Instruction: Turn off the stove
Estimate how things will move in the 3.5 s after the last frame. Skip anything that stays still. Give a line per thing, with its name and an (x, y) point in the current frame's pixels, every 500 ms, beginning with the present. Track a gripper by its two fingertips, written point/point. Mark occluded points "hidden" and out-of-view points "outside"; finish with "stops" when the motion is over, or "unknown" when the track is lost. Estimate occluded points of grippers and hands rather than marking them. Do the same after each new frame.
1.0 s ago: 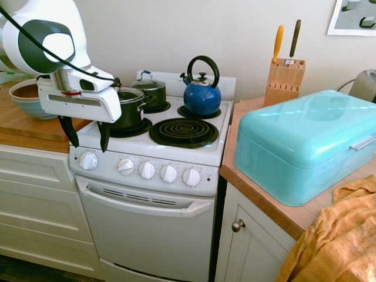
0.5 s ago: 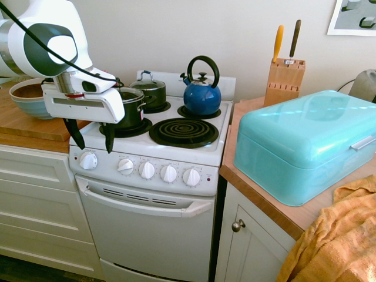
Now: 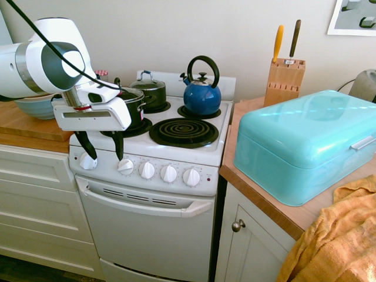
gripper: (177, 130)/(160, 121) (181, 134)/(164, 124) (182, 132)/(170, 126) (180, 132)/(176, 130) (182, 129)/(182, 129) (186, 135)/(186, 135) (188, 145)/(188, 145) (184, 149)/(184, 149)

